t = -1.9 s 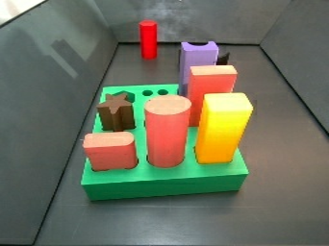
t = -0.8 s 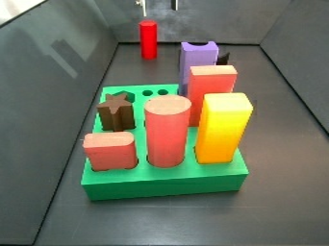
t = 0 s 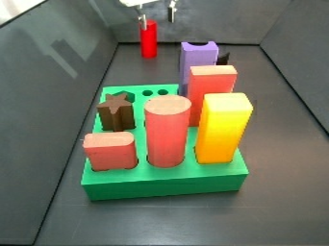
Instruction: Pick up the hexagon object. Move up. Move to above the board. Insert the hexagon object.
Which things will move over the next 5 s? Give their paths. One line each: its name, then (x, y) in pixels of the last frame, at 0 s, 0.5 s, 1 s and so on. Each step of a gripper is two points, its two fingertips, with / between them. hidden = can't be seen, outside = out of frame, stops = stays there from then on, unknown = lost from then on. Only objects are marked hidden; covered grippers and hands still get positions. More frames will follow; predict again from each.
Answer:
red hexagonal peg: (149, 39) (149, 39) (150, 37) (151, 35) (150, 35) (150, 25) (152, 9) hidden hidden hidden hidden
gripper: (170, 22)/(147, 29) (164, 29)/(142, 35) (159, 34)/(146, 38) (157, 31)/(148, 34) (156, 31)/(146, 34) (157, 20)/(146, 23) (158, 3)/(147, 6) outside outside outside outside

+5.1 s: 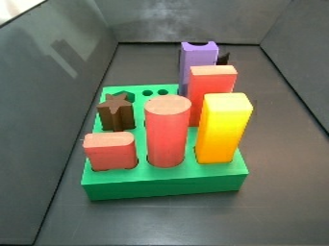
red hexagonal peg: hidden hidden hidden hidden (153, 1) (136, 6) (127, 25) (120, 48) (117, 63) (115, 71) (117, 75)
gripper: outside outside outside outside outside outside (143, 20)/(117, 19) (133, 45)/(110, 44) (126, 68)/(104, 67) (125, 74)/(104, 74) (127, 73)/(106, 73)

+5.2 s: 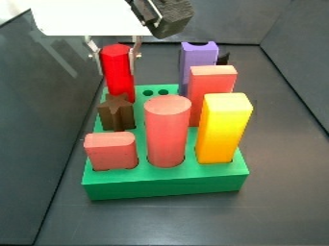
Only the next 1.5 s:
red hexagonal peg: (118, 75) (119, 75) (111, 78) (103, 80)
green board with shaped pegs: (163, 141) (163, 141) (156, 140) (149, 139)
gripper: (130, 73)/(110, 73) (131, 72)/(111, 72) (125, 72)/(105, 72) (116, 78)/(95, 78)

